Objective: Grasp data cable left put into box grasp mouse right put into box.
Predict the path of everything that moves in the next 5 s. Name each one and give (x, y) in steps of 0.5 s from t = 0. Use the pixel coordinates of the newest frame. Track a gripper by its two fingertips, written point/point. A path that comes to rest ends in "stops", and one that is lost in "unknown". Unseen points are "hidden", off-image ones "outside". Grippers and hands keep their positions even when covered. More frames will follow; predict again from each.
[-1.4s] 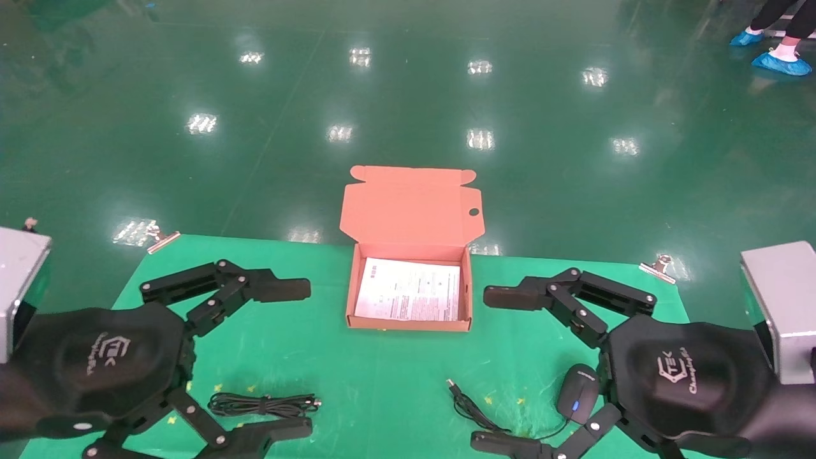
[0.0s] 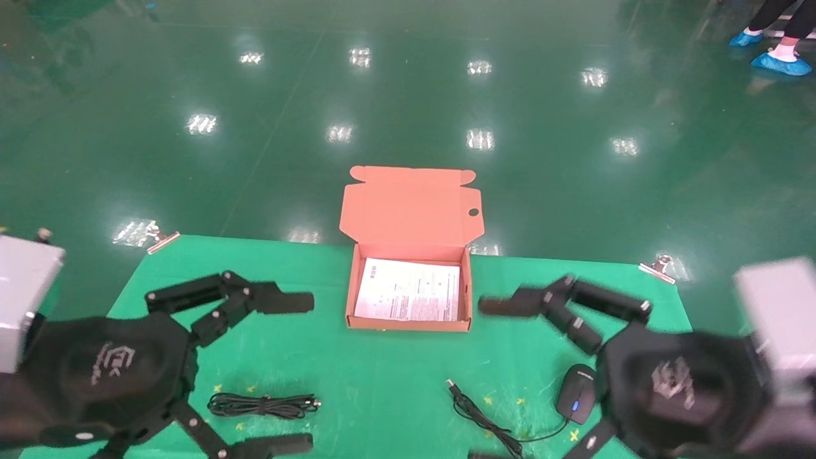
bundled black data cable: (263, 405) (263, 405) (263, 405) (263, 405) (263, 405) (263, 405) (263, 405) (267, 399) (261, 376) (269, 244) (290, 152)
black wired mouse: (578, 393) (578, 393) hidden hidden hidden hidden hidden hidden (578, 393) (525, 268) (441, 198)
robot's left gripper: (303, 440)/(307, 328) outside/(299, 414) (243, 445)/(262, 385) (252, 425)/(259, 373) (252, 435)/(257, 385) (249, 426)/(252, 380) (252, 422)/(254, 388) (254, 414)/(255, 399) (252, 371)/(253, 365) (263, 247)/(264, 241) (279, 158)/(279, 152)
robot's right gripper: (490, 443)/(491, 332) outside/(490, 413) outside/(523, 401) (525, 446)/(512, 391) (501, 451)/(494, 399) (500, 453)/(494, 403) (496, 446)/(492, 410) (493, 436)/(491, 420) (506, 386)/(506, 380) (499, 206)/(500, 201) (424, 96)/(425, 91)

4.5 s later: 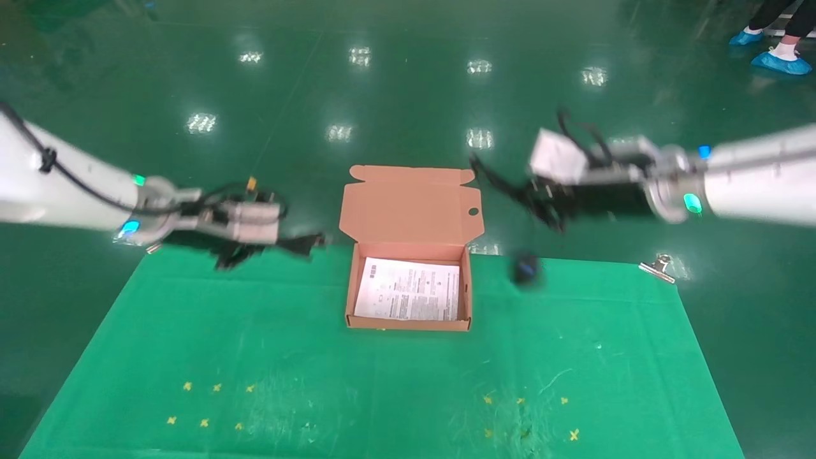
bundled black data cable: (269, 244) (290, 152) (239, 168) (191, 177) (181, 178) (213, 184) (268, 193) (323, 203) (388, 237) (408, 263) (405, 278)
black wired mouse: (525, 268) (441, 198) (412, 200) (399, 257) (388, 282) (384, 290) stops
robot's left gripper: (263, 247)/(264, 241) (279, 158)/(279, 152) (214, 181)/(214, 176) (159, 189)/(158, 183) (157, 191)/(156, 185) (157, 192)/(156, 186) (203, 204)/(203, 199) (312, 213)/(312, 208) (379, 243)/(379, 238) (397, 267)/(398, 262) (387, 249)/(388, 236)
robot's right gripper: (499, 206)/(500, 201) (424, 96)/(425, 91) (400, 141)/(401, 136) (369, 195)/(370, 191) (392, 247)/(393, 243) (399, 257)/(400, 253) (421, 250)/(425, 241) (506, 217)/(518, 192) (577, 224)/(601, 182) (592, 235)/(619, 187) (595, 224)/(623, 175)

